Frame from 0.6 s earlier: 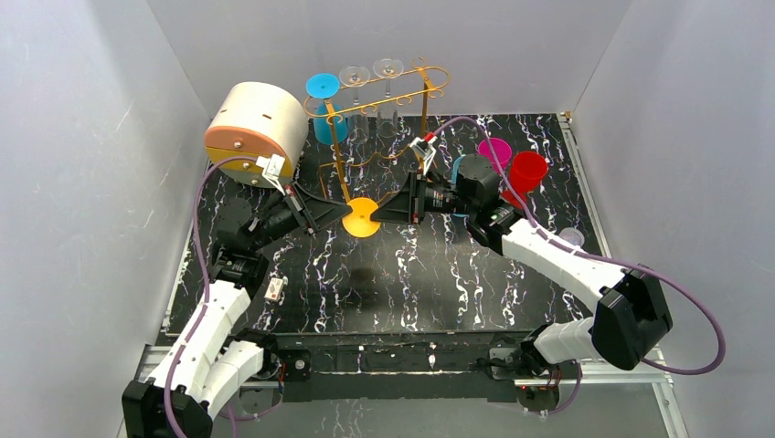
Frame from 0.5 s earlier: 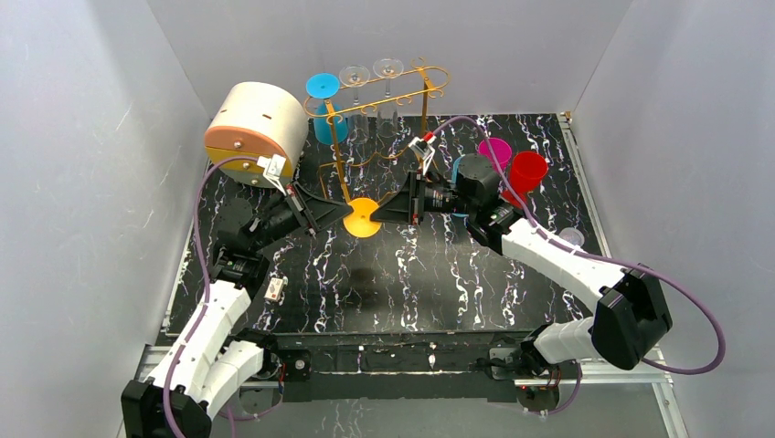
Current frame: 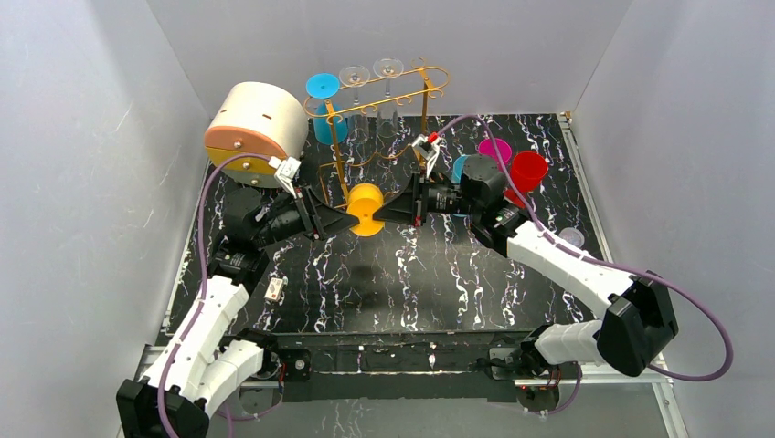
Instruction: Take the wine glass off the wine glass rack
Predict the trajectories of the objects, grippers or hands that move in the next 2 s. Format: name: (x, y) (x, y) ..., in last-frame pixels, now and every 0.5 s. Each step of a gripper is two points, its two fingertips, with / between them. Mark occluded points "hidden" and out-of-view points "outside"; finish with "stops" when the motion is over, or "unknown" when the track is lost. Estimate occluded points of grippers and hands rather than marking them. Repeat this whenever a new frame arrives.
robot's left gripper: (353, 218)/(359, 219) (365, 228)/(367, 229) (366, 226)/(367, 227) (374, 230)/(375, 231) (375, 231)/(375, 231)

